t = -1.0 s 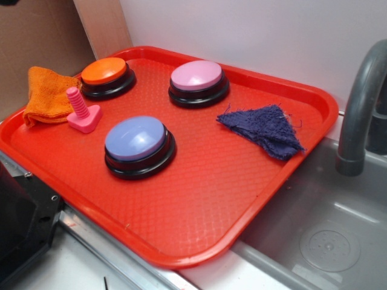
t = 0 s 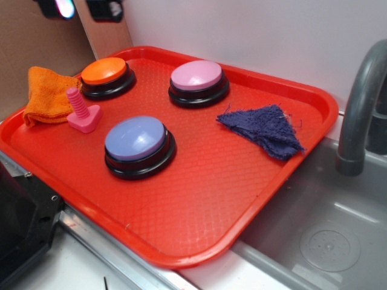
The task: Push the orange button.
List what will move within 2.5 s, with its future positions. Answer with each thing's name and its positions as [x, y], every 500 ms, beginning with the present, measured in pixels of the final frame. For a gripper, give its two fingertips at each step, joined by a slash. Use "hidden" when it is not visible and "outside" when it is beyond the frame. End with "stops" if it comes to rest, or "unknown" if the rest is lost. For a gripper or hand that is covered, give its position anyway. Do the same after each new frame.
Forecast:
robot's right gripper: [72, 20]/[111, 21] [100, 37]/[138, 30] [96, 61]/[134, 58] [98, 69]/[135, 66] [96, 69]/[133, 67] [94, 57]/[131, 56]

